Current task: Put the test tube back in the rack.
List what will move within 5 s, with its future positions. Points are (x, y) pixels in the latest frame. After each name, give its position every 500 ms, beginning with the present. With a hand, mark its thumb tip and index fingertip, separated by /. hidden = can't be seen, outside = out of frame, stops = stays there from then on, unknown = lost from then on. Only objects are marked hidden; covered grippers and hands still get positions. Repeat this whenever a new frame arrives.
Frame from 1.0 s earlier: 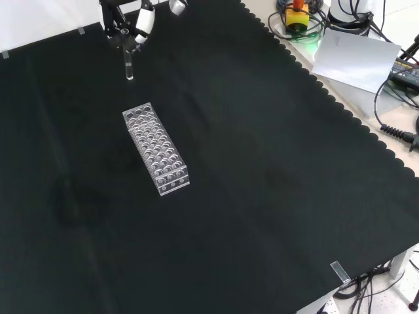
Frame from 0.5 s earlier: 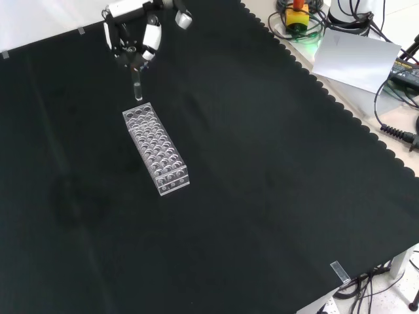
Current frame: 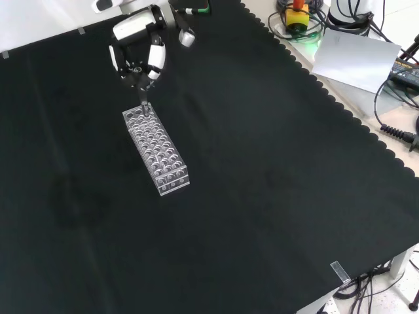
clear glass test tube: (142, 94) (145, 104) (145, 107) (145, 112) (144, 113) (142, 114) (143, 115) (143, 115) (146, 117) (147, 121) (145, 124)
black and white robot hand: (134, 82)/(145, 86) (137, 93)/(147, 96) (136, 96)/(147, 99) (134, 101)/(146, 104) (132, 102)/(144, 105) (131, 103)/(142, 106) (132, 104)/(143, 107) (132, 105)/(143, 107) (135, 107)/(146, 109) (136, 111)/(147, 114) (134, 114)/(145, 116)

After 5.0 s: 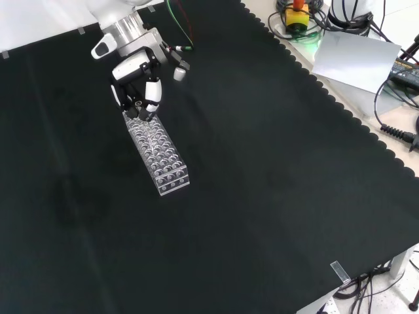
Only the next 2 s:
clear glass test tube: (145, 124) (146, 127) (150, 131) stops
black and white robot hand: (134, 114)/(145, 116) (135, 117)/(146, 120) (140, 123)/(151, 126) (135, 122)/(151, 124) (128, 119)/(149, 120)

